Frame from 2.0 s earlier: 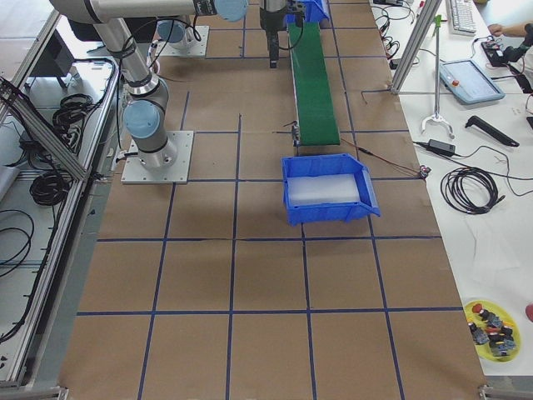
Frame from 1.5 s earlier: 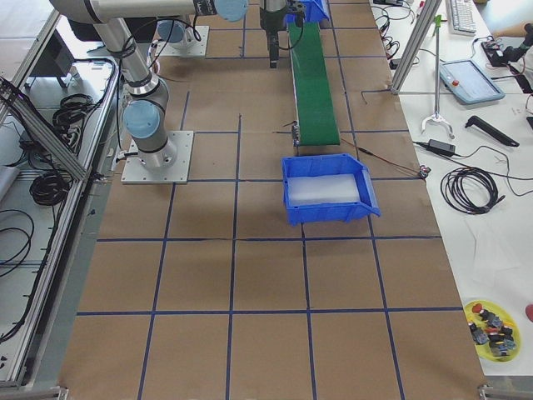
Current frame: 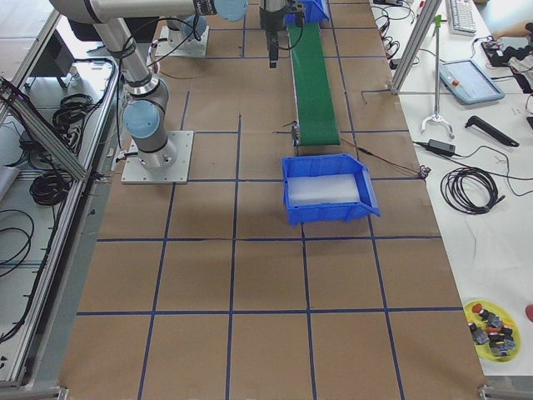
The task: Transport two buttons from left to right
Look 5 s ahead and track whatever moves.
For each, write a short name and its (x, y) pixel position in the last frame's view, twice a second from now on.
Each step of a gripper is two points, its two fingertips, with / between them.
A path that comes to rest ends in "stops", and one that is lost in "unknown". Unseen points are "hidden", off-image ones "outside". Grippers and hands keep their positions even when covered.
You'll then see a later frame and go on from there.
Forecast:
robot's left gripper: outside outside outside outside/(282, 6) (282, 6)/(282, 13) (281, 8)/(281, 16) (280, 12)/(280, 16) (283, 3)/(283, 6) outside outside outside

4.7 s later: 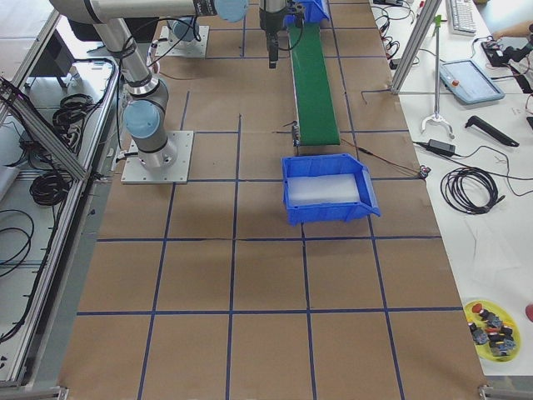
yellow-capped push button: hidden hidden (306, 21) (306, 27) (305, 33) (305, 36) (305, 40) (305, 43) (306, 45) (306, 48) (306, 51)
robot's left gripper: outside (303, 1)/(304, 5) (304, 20)/(306, 24) (303, 32)/(304, 36) (302, 34)/(303, 39) (304, 26)/(307, 35) (308, 10)/(311, 20) outside/(305, 5) outside outside outside

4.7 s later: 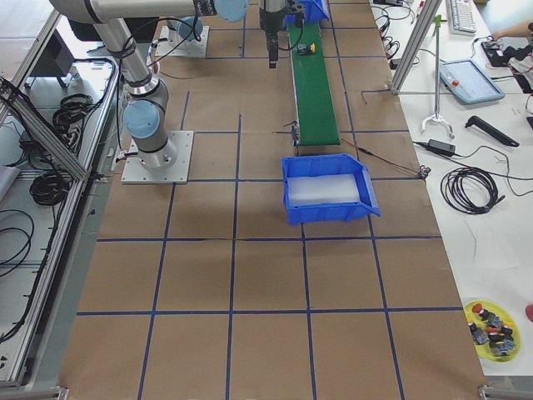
yellow-capped push button: (306, 49) (306, 52) (307, 55) (307, 57) (308, 60) (308, 63) (309, 66) (309, 69) (309, 72) (310, 76) (310, 79)
robot's left gripper: outside outside outside/(298, 3) (297, 5)/(298, 13) (299, 8)/(299, 16) (300, 8)/(300, 12) outside outside outside outside (305, 9)/(305, 13)

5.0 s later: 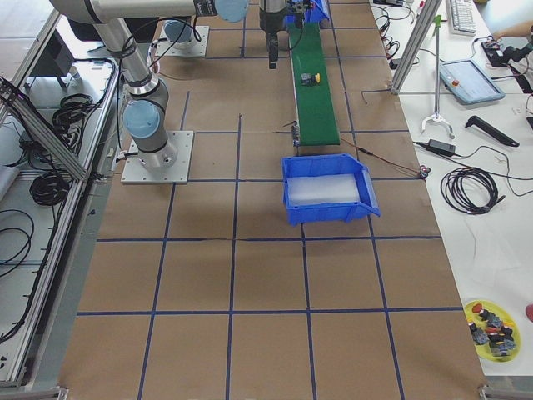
yellow-capped push button: (310, 79) (310, 82) (311, 85) (312, 89) (312, 93) (313, 96) (313, 99) (314, 103) (315, 107) (315, 110) (315, 114)
robot's left gripper: (305, 8)/(305, 12) (306, 20)/(306, 25) (306, 25)/(306, 29) (304, 26)/(305, 31) (307, 16)/(309, 25) (302, 2)/(304, 12) outside/(298, 4) outside/(292, 0) stops
robot's right gripper: (271, 52)/(273, 68) (271, 52)/(273, 69) (270, 54)/(272, 70) (270, 55)/(272, 71) (273, 57)/(275, 73) (285, 67)/(287, 83) (293, 74)/(295, 90) (312, 86)/(312, 103) (321, 91)/(322, 108) (319, 98)/(319, 115) (315, 105)/(315, 122)

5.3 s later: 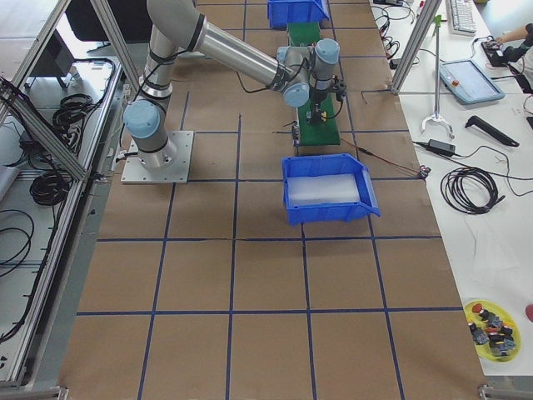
yellow-capped push button: (316, 117) (322, 115) (325, 126) (325, 151) (325, 174) (318, 183) (311, 192) stops
red-capped push button: hidden hidden hidden hidden (309, 61) (310, 64) (311, 67) (311, 71) (311, 75) hidden hidden
robot's right gripper: (313, 108)/(313, 124) (316, 114)/(316, 121) (327, 116)/(328, 124) (327, 146)/(330, 156) (318, 173)/(322, 183) (313, 184)/(317, 194) (305, 188)/(308, 198) (302, 189)/(306, 199) (307, 183)/(313, 200) (319, 166)/(326, 188) (321, 137)/(326, 158)

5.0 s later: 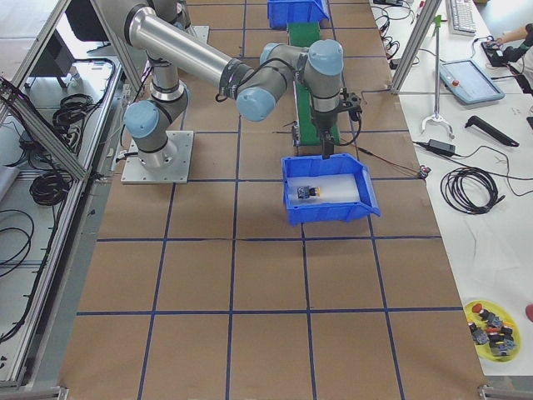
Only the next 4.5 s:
red-capped push button: hidden hidden (314, 92) (314, 94) (315, 97) (315, 101) (316, 105) (317, 108) (319, 112) (321, 115)
robot's right gripper: (320, 139)/(326, 160) (319, 116)/(319, 136) (316, 103)/(315, 122) (313, 87)/(313, 105) (311, 76)/(309, 94) (317, 83)/(315, 101) (319, 91)/(317, 109) (316, 100)/(315, 116) (311, 107)/(310, 122) (314, 117)/(314, 123)

